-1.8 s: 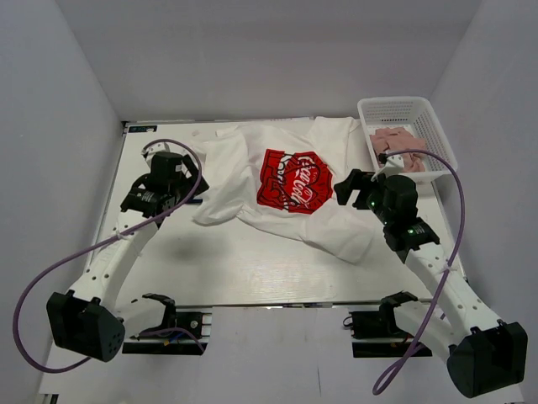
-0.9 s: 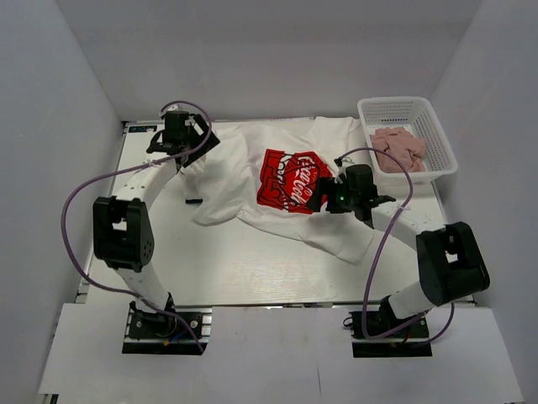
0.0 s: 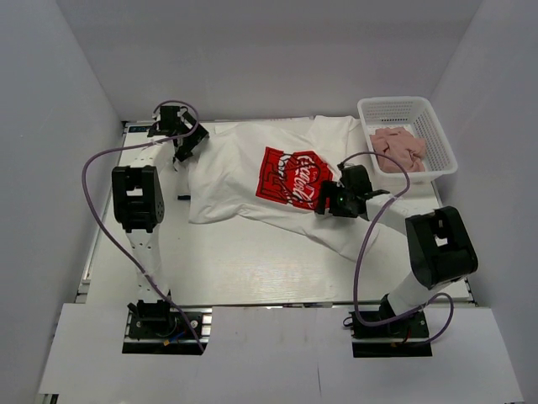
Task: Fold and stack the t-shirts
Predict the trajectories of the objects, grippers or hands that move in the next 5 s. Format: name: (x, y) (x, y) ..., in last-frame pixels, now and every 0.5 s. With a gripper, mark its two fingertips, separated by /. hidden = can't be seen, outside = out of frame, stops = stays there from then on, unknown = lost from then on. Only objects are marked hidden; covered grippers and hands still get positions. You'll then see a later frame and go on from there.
white t-shirt with red Coca-Cola print: (284, 181) (297, 186) (303, 188) stops
folded plain white t-shirt: (204, 167) (184, 160) (174, 157) (173, 157) (173, 157) (160, 146) (149, 139) stops
folded dark blue t-shirt: (208, 174) (187, 168) (177, 164) (176, 164) (176, 164) (162, 154) (152, 147) stops
robot's left gripper: (190, 154)/(206, 137) (164, 154)/(179, 136) (153, 146)/(169, 130) (161, 137)/(180, 122) (176, 166)/(195, 152) (155, 158)/(176, 148) (142, 148)/(164, 141) (139, 115)/(161, 104) (209, 192)/(230, 183) (201, 235)/(222, 224) (225, 229)/(225, 229)
robot's right gripper: (317, 210)/(338, 213) (339, 211)/(358, 219) (322, 188)/(345, 187) (316, 188)/(338, 184) (316, 192)/(339, 188) (320, 190)/(343, 187) (319, 187)/(343, 184) (321, 184)/(344, 183) (343, 209)/(368, 218) (357, 242)/(381, 256) (360, 245)/(382, 262)

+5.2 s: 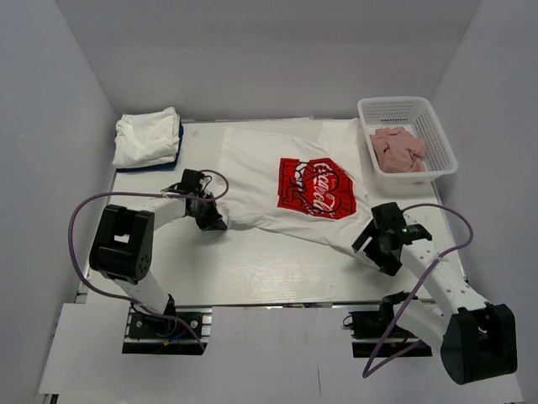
white t-shirt with red Coca-Cola print: (303, 188) (296, 186) (298, 164) (291, 150) (280, 140) (277, 129) (276, 126) (271, 126) (273, 150) (275, 175) (271, 192)
robot's left gripper: (225, 227)/(225, 227) (209, 218)/(209, 218) (199, 160)/(199, 160) (169, 82)/(169, 82) (129, 37)/(129, 37) (162, 37)/(162, 37) (151, 17)/(151, 17) (175, 118)/(175, 118) (181, 177)/(181, 177) (176, 221)/(176, 221) (170, 255)/(170, 255)
robot's right gripper: (358, 251)/(381, 269) (367, 255)/(368, 256) (381, 173)/(381, 173) (417, 104)/(417, 104) (443, 57)/(443, 57) (385, 50)/(385, 50) (384, 11)/(384, 11) (354, 121)/(354, 121) (347, 178)/(347, 178) (345, 222)/(345, 222) (344, 259)/(346, 259)

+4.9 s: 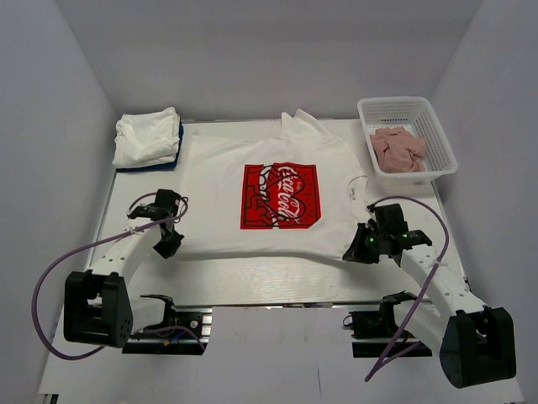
white t-shirt with red Coca-Cola print: (271, 192) (270, 198) (270, 200) (271, 204) (268, 206) (265, 204) (267, 187) stops
robot's left gripper: (171, 254)/(171, 254) (152, 244)/(173, 222) (186, 217)/(207, 201) (188, 221)/(209, 207) (184, 217)/(205, 203) (183, 211)/(204, 198) (187, 199)/(208, 186) (191, 202)/(212, 189) (194, 203)/(215, 191) stops
robot's right gripper: (344, 257)/(345, 257) (346, 240)/(371, 250) (330, 249)/(352, 256) (344, 273)/(345, 273) (338, 252)/(364, 259) (334, 216)/(358, 222) (329, 179)/(351, 185) (349, 218)/(372, 228) (357, 231)/(367, 236) (362, 228)/(362, 228) (364, 225)/(364, 225)

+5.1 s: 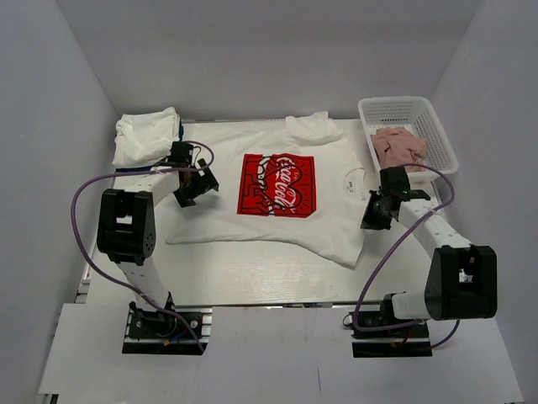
white t-shirt with red Coca-Cola print: (270, 185) (270, 185) (270, 185) (270, 187) (271, 193) (272, 198) (272, 198) (272, 198) (272, 198) (274, 197) (280, 191)
robot's left gripper: (196, 203)/(217, 190) (196, 204)/(217, 191) (197, 204)/(218, 191) (198, 206)/(219, 193) (199, 208)/(220, 195) (196, 209)/(217, 196) (193, 209)/(215, 196) (192, 209)/(213, 196) (191, 207)/(213, 194) (194, 177)/(216, 165) (195, 186)/(217, 176)
robot's right gripper: (363, 226)/(363, 226) (356, 231)/(363, 234) (346, 233)/(346, 233) (307, 256)/(307, 256) (302, 302)/(314, 291) (300, 253)/(324, 244) (297, 238)/(321, 230) (289, 265)/(305, 246) (286, 233)/(308, 219) (318, 204)/(342, 204) (327, 181)/(350, 181)

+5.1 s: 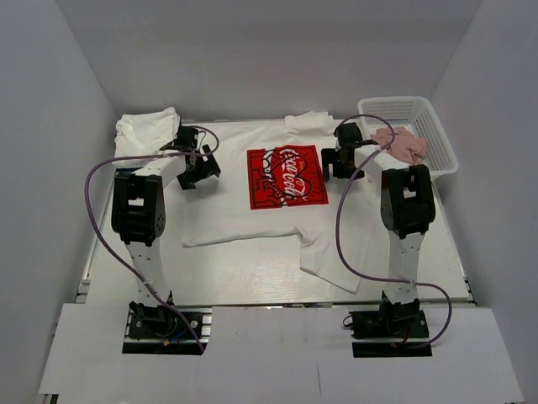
white t-shirt with red Coca-Cola print: (282, 189) (282, 189) (282, 189) (282, 189) (282, 189) (282, 189) (280, 191) (278, 192) (275, 185) (274, 176) (273, 171)
robot's left gripper: (195, 186)/(217, 176) (180, 199)/(202, 184) (179, 261)/(196, 246) (180, 251)/(194, 235) (185, 248)/(192, 241) (191, 242)/(191, 242) (190, 244)/(190, 244) (184, 257)/(184, 257) (185, 225)/(185, 225) (179, 212)/(179, 212) (182, 195)/(182, 195)
robot's right gripper: (326, 181)/(349, 179) (307, 180)/(331, 177) (334, 232)/(360, 238) (331, 267)/(357, 271) (329, 274)/(355, 277) (331, 284)/(358, 286) (345, 284)/(345, 284) (342, 290)/(342, 290) (322, 216)/(322, 216) (330, 177)/(330, 177) (332, 160)/(332, 160)

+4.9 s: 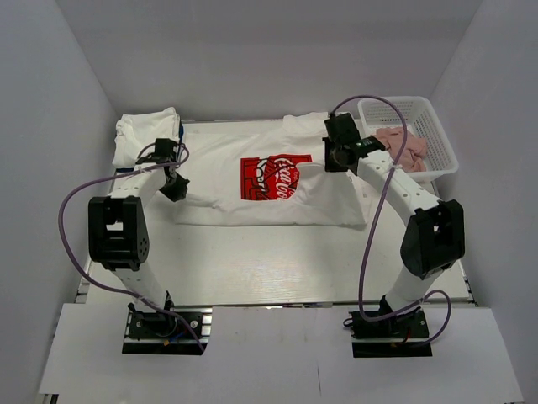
white t-shirt with red Coca-Cola print: (273, 173) (272, 169) (271, 167) (271, 167) (271, 169) (270, 184) (269, 201) (268, 206) stops
robot's left gripper: (182, 197)/(182, 197) (179, 191)/(179, 191) (182, 187)/(183, 187) (173, 182)/(191, 164) (193, 206)/(212, 190) (187, 223)/(207, 207) (172, 241)/(194, 224) (169, 219)/(192, 202) (169, 221)/(192, 206) (169, 223)/(192, 208) (170, 226)/(193, 211)
robot's right gripper: (333, 167)/(333, 167) (329, 147)/(329, 147) (332, 154)/(333, 154) (317, 156)/(341, 158) (319, 205)/(342, 210) (328, 224)/(350, 231) (334, 233)/(359, 238) (288, 191)/(311, 189) (288, 190)/(310, 190) (300, 193)/(302, 193) (298, 191)/(298, 191)

